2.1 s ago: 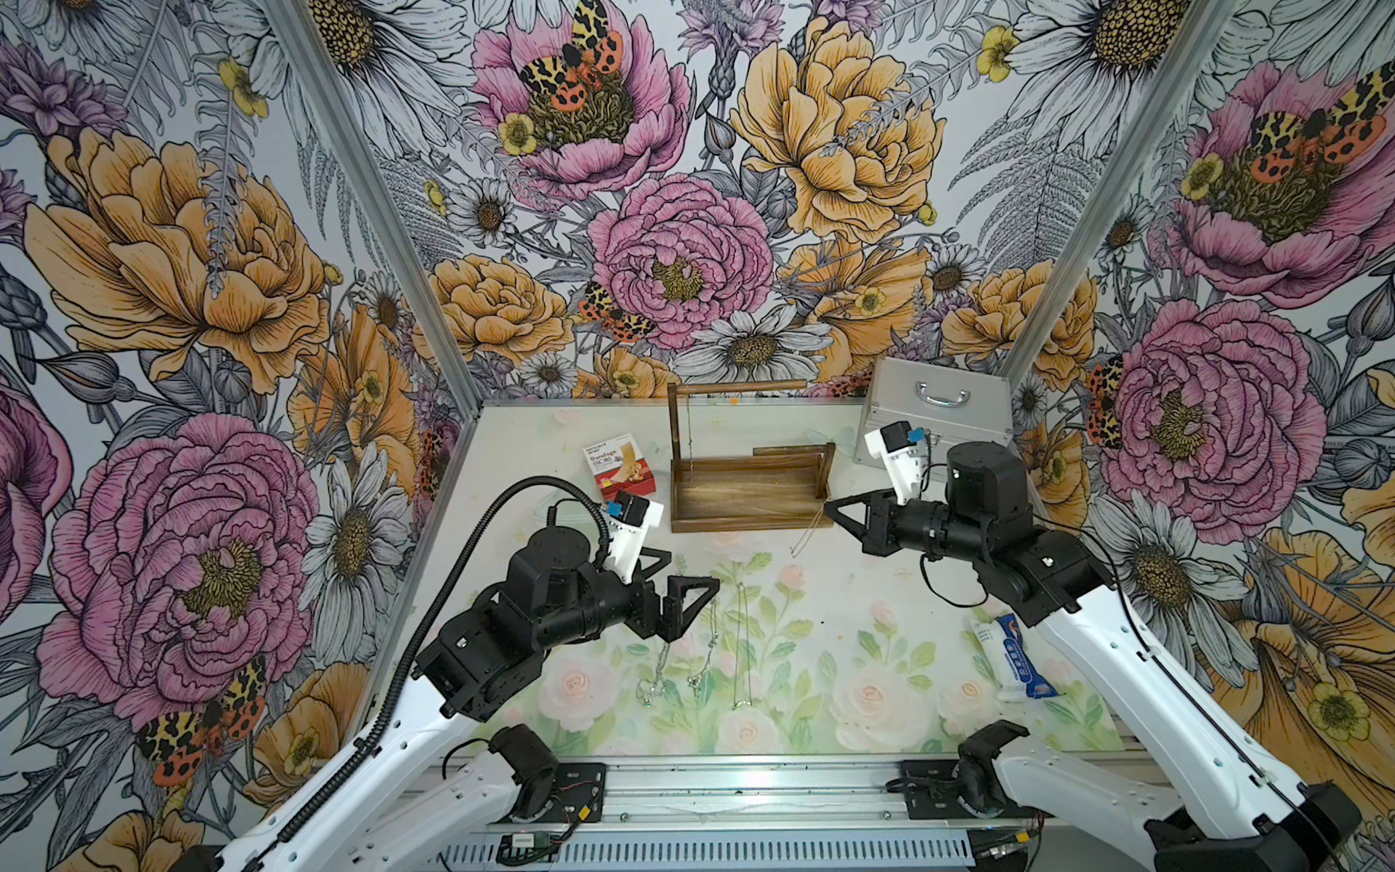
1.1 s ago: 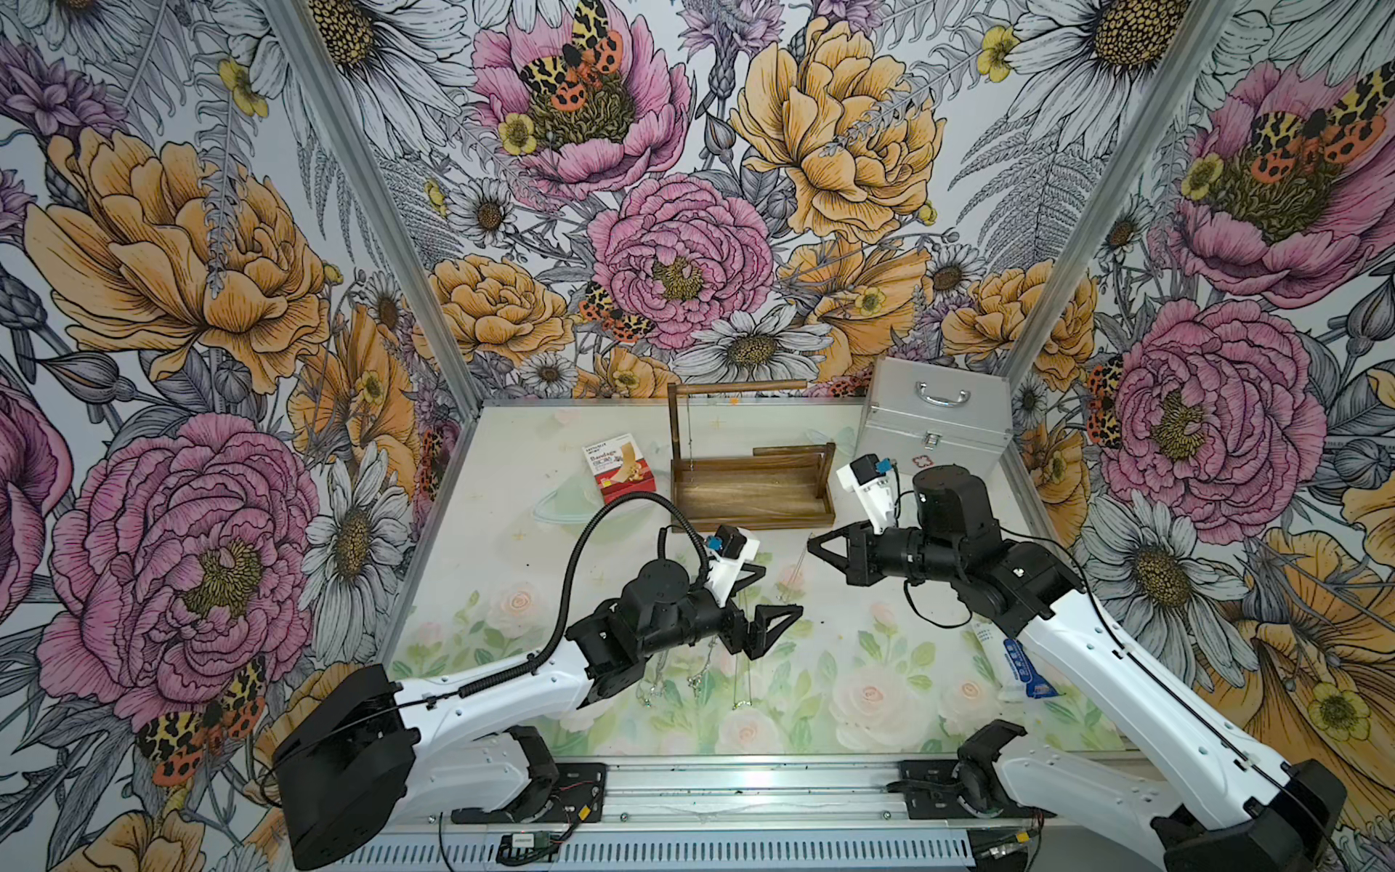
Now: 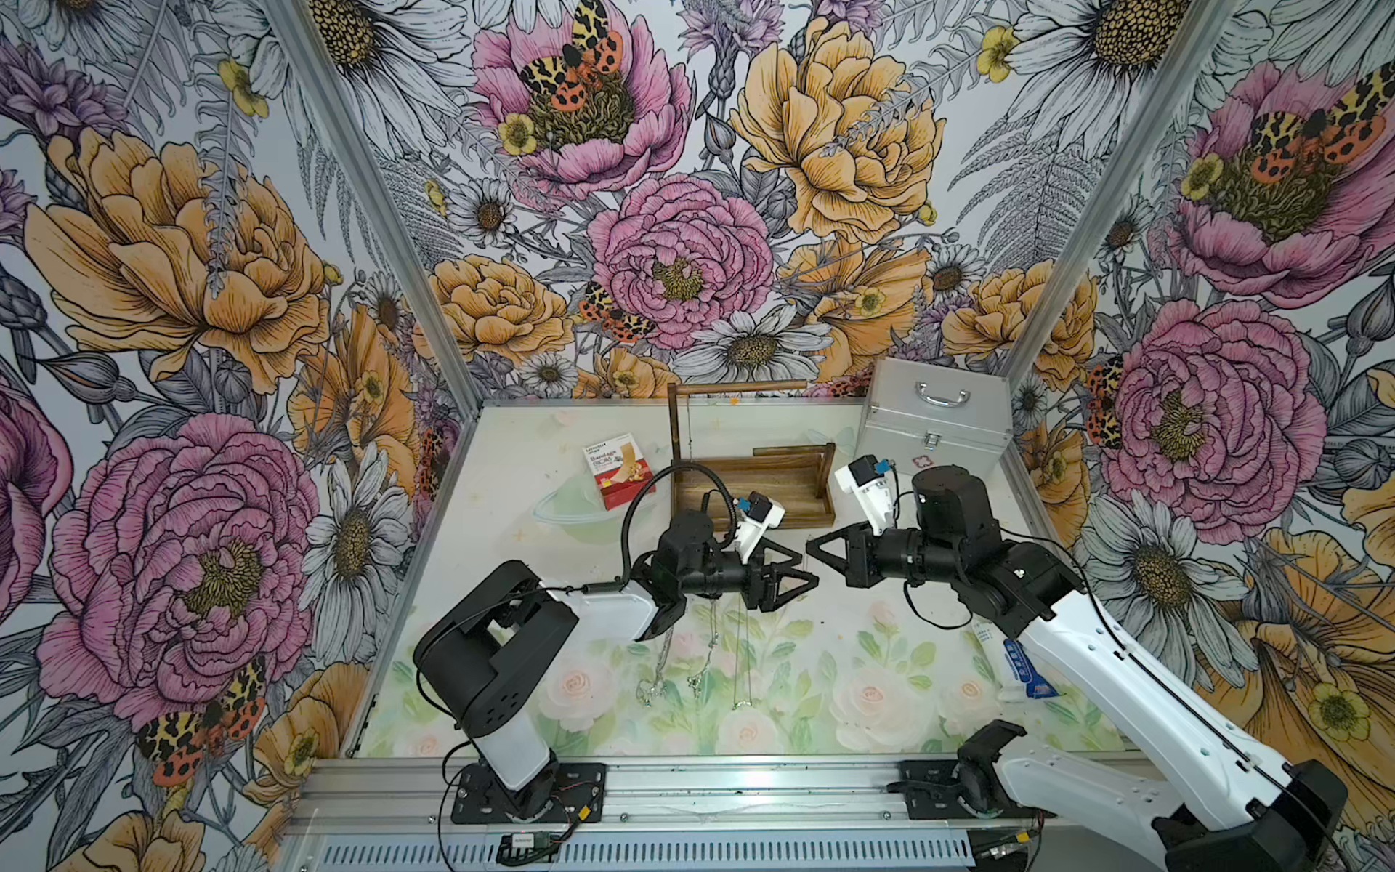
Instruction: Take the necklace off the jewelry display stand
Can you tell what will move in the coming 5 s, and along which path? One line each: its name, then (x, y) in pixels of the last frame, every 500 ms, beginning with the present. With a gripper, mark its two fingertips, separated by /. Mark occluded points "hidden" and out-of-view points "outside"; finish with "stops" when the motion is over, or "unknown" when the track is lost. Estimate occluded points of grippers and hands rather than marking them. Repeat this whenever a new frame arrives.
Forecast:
thin chain necklace: (800, 573) (801, 573) (801, 572) (802, 571) (804, 571) (810, 587) (813, 623) (809, 652) (798, 661) stops
robot's left gripper: (803, 560)/(817, 582) (802, 564)/(818, 586) (819, 570)/(828, 583) (819, 583)/(825, 589) (823, 587)/(823, 588) (817, 612)/(817, 612) (824, 669)/(825, 669) (813, 711)/(814, 711) (799, 713)/(800, 713) stops
robot's right gripper: (807, 548)/(808, 547) (807, 546)/(808, 546) (810, 545)/(810, 545) (812, 542)/(812, 542) (813, 541)/(813, 541) (818, 545)/(818, 545) (819, 569)/(820, 569) (818, 596)/(819, 596) (812, 609)/(813, 609) stops

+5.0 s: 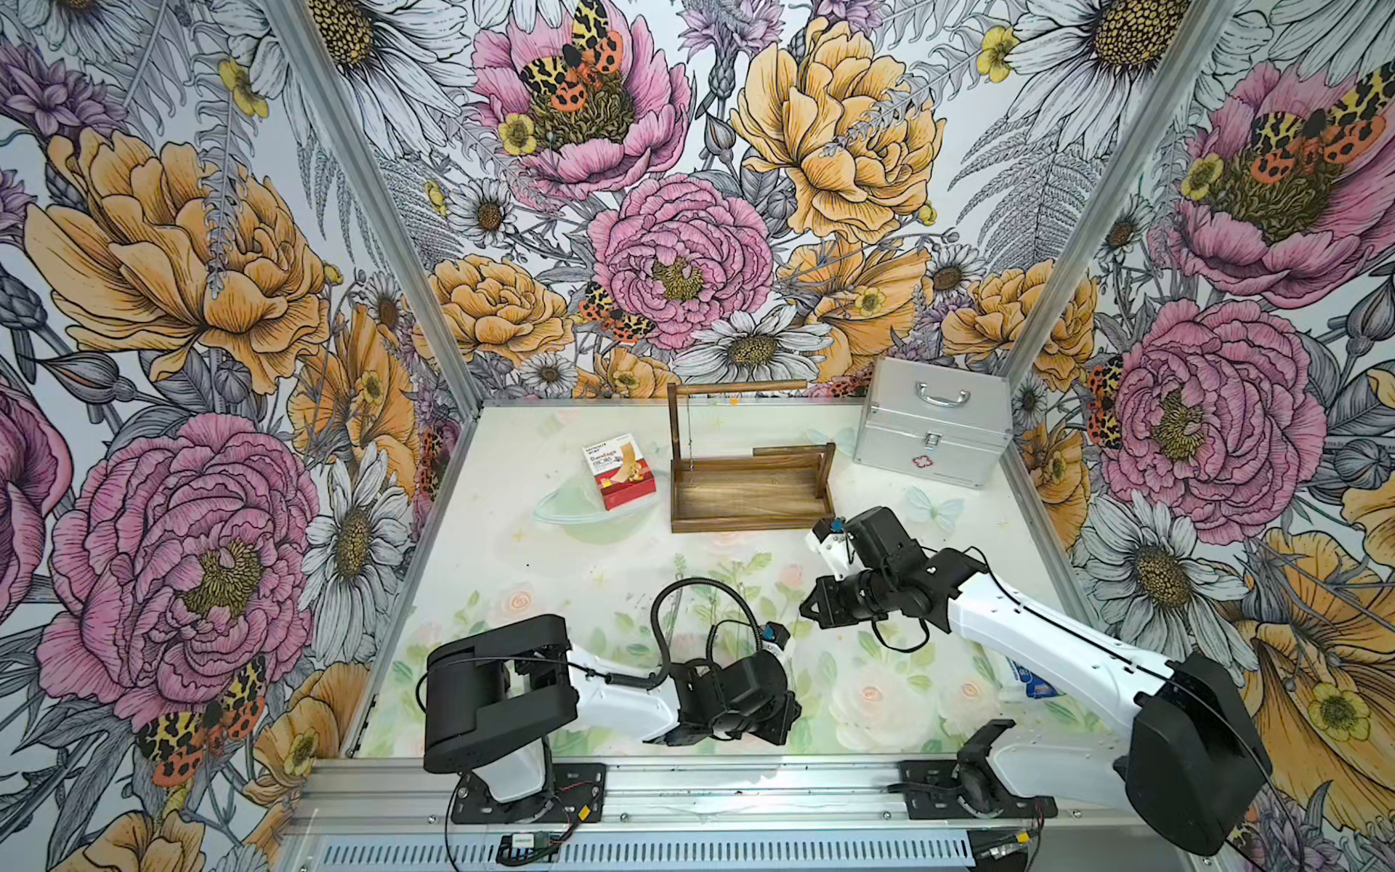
robot's right gripper: (802, 611)/(802, 611) (801, 613)/(801, 613) (797, 610)/(797, 609) (787, 595)/(788, 595) (782, 591)/(783, 591) (781, 591)/(782, 591) (781, 587)/(782, 587) (779, 580)/(779, 580) (777, 579)/(778, 579) (777, 582)/(777, 582) (772, 569)/(775, 569)

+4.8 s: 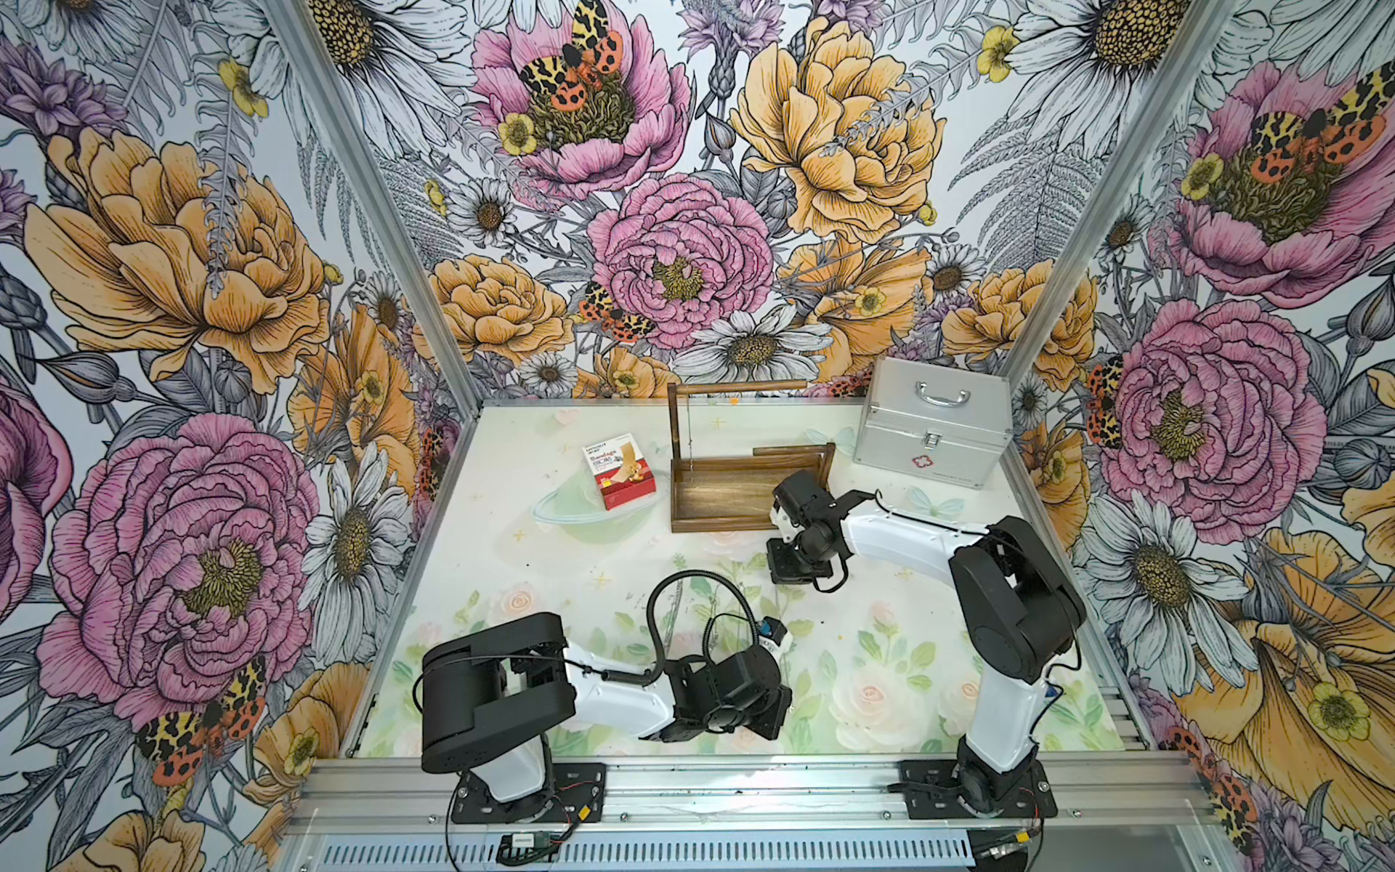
robot's left gripper: (789, 703)/(790, 703) (786, 704)/(787, 705) (789, 702)/(791, 703) (800, 688)/(807, 692) (752, 610)/(793, 630) (648, 538)/(701, 540) (598, 557)/(648, 543) (579, 540)/(628, 524) (570, 537)/(619, 520) stops
robot's right gripper: (775, 578)/(778, 578) (772, 568)/(776, 568) (773, 567)/(779, 567) (793, 562)/(800, 562) (831, 553)/(843, 554) (839, 544)/(851, 544) (830, 546)/(839, 545) (822, 518)/(831, 516) (740, 418)/(750, 418) (694, 402)/(704, 403) (682, 401)/(692, 401)

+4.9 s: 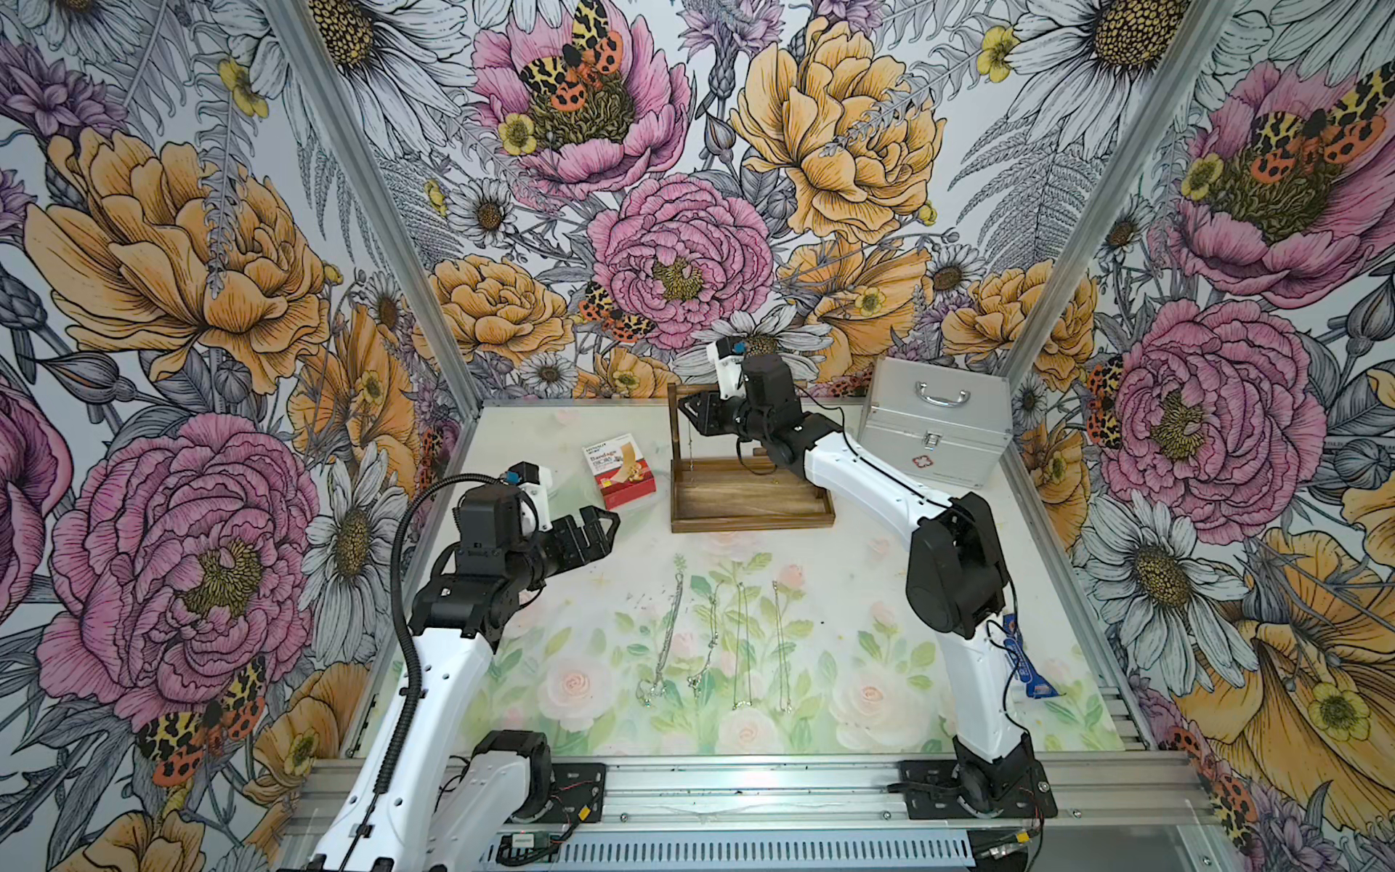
silver pendant necklace: (691, 436) (691, 436) (691, 436) (691, 436) (691, 436) (691, 436) (695, 434) (703, 430) (750, 438) (793, 433) (813, 431)
robot's right gripper: (682, 400)/(692, 400) (685, 400)/(694, 399) (683, 405)/(692, 404) (684, 395)/(693, 395) (684, 397)/(691, 397) (687, 395)/(687, 395) (692, 402)/(692, 402) (709, 394)/(709, 394) (755, 397)/(755, 397) (803, 388)/(803, 388) (824, 385)/(824, 385)

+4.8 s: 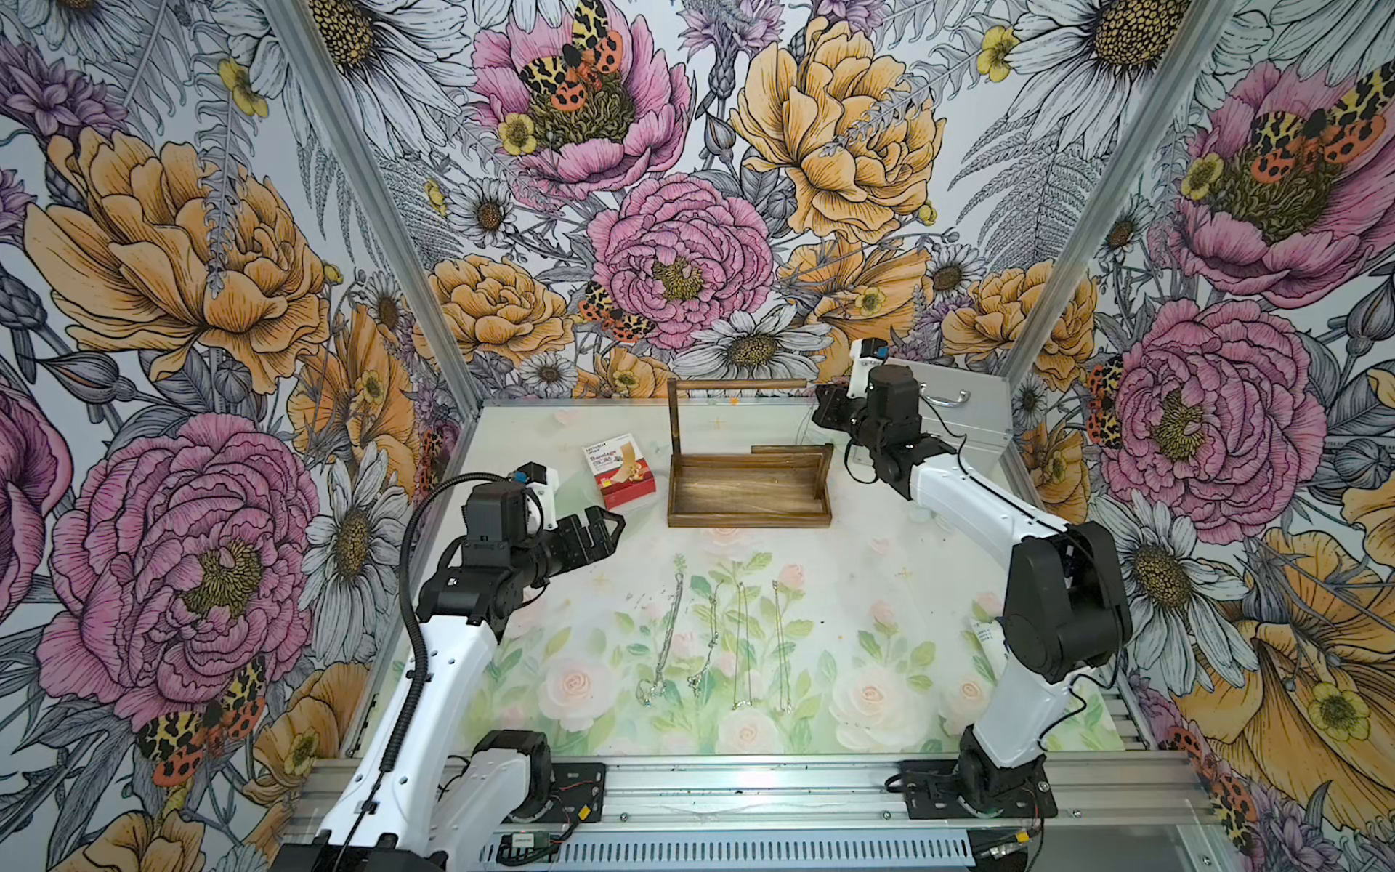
silver pendant necklace: (811, 432) (816, 428) (822, 425) (845, 413) (868, 401) (840, 441) (838, 496) (827, 538) (829, 566) (832, 574) (834, 577)
robot's left gripper: (575, 539)/(623, 522) (575, 540)/(623, 522) (574, 539)/(621, 521) (571, 537)/(619, 520) (566, 535)/(614, 518) (565, 530)/(614, 516) (618, 525)/(664, 534) (724, 568)/(764, 611) (794, 553)/(832, 595) (832, 552)/(856, 585) (844, 562)/(857, 582)
robot's right gripper: (818, 387)/(819, 388) (830, 385)/(830, 385) (838, 373)/(839, 373) (860, 342)/(861, 342) (886, 331)/(887, 331) (862, 377)/(862, 377) (847, 435)/(847, 435) (838, 492)/(838, 492) (843, 523)/(843, 523) (844, 538)/(844, 538) (843, 540)/(843, 539)

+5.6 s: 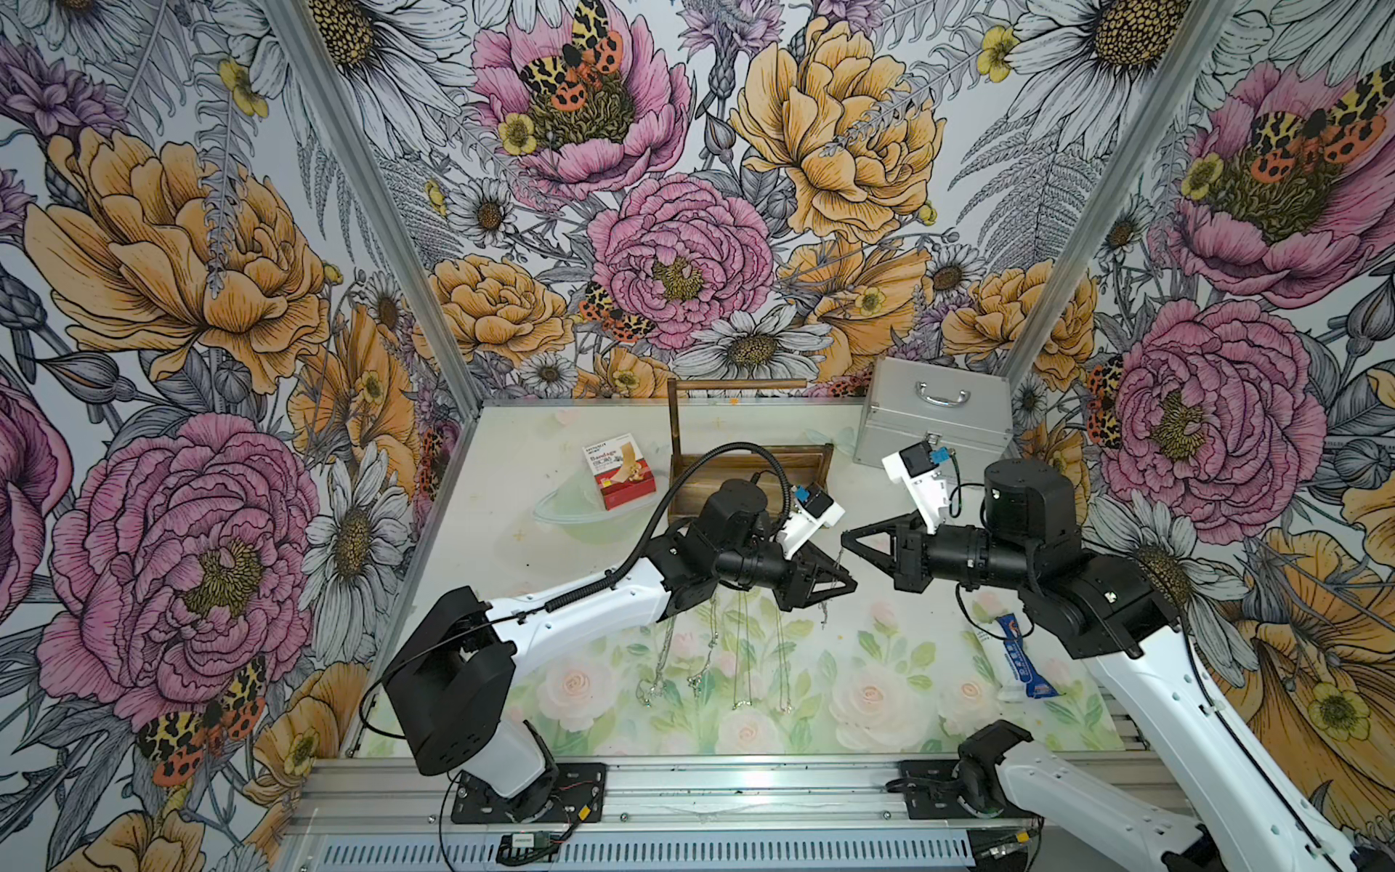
silver pendant necklace: (830, 582) (833, 582) (829, 580) (827, 581) (830, 596) (834, 623) (831, 642) (825, 654) stops
robot's left gripper: (848, 575)/(855, 587) (843, 583)/(850, 594) (842, 588)/(848, 595) (840, 597)/(841, 598) (841, 627)/(842, 628) (842, 657)/(843, 658) (841, 688)/(842, 689) (830, 688)/(831, 688) (825, 686)/(826, 687) stops
robot's right gripper: (842, 539)/(842, 539) (842, 539)/(842, 539) (842, 540)/(842, 540) (842, 542)/(842, 542) (842, 554)/(842, 554) (842, 580)/(843, 580) (845, 602)/(845, 602) (838, 610)/(838, 610) (830, 614)/(831, 614) stops

